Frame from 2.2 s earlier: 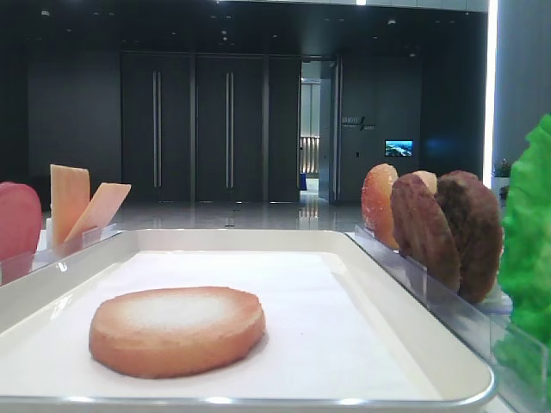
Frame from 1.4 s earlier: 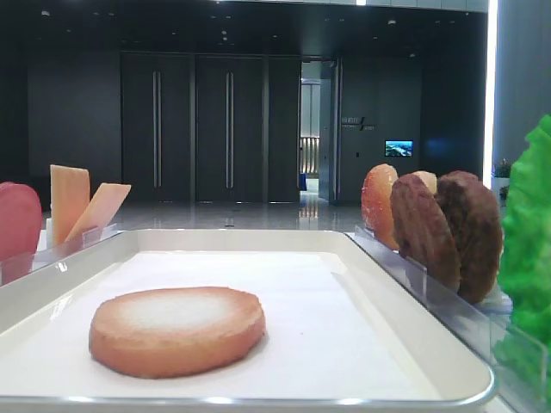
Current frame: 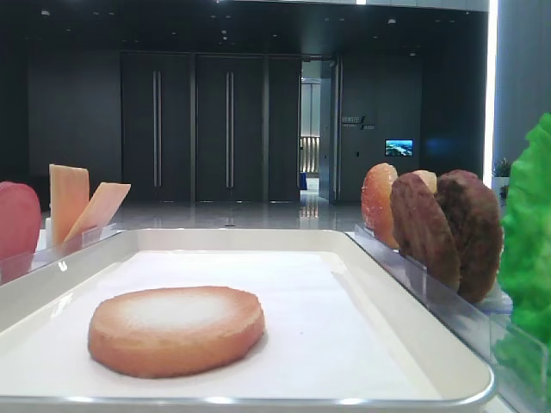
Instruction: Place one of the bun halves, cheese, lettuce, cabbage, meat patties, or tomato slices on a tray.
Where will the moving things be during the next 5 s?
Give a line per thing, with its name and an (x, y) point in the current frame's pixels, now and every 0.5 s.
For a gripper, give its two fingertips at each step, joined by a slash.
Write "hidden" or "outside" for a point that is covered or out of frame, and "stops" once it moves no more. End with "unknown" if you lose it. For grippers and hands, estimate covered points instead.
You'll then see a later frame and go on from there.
green lettuce leaf: (542, 236) (542, 236) (542, 236) (542, 236) (542, 236) (541, 236) (539, 237) (533, 225) (511, 163) (442, 96) (223, 49)
robot's right gripper: outside outside outside outside (479, 71)/outside (468, 137)/outside (466, 185)/outside (516, 191)/(543, 193) (519, 179)/(523, 180) outside outside

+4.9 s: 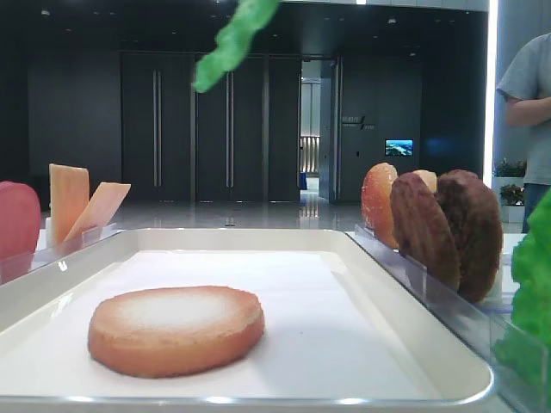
green lettuce leaf: (243, 31) (162, 105) (82, 179) (101, 226) (129, 235) (131, 244) (137, 254) (146, 267) (162, 288) (178, 308) (178, 309)
robot's right gripper: outside outside (50, 101)/(53, 103) (88, 156)/(91, 158) (114, 171)/(117, 172) (111, 174)/(113, 176) (117, 183)/(119, 185) (133, 194)/(136, 195) (156, 212)/(160, 214) (109, 191)/(204, 235) (192, 45)/(277, 106)

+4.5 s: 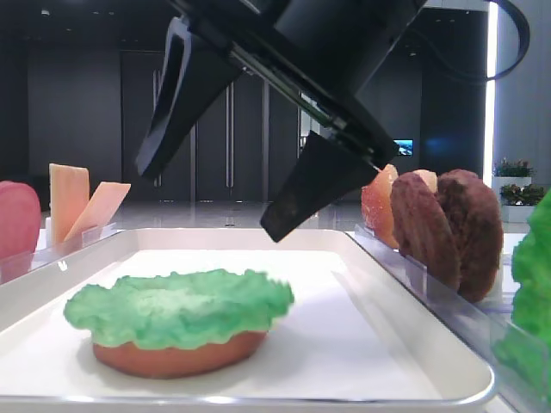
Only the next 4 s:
robot's right gripper: (109, 191)/(206, 236) (199, 36)/(283, 98) (479, 44)/outside outside stops

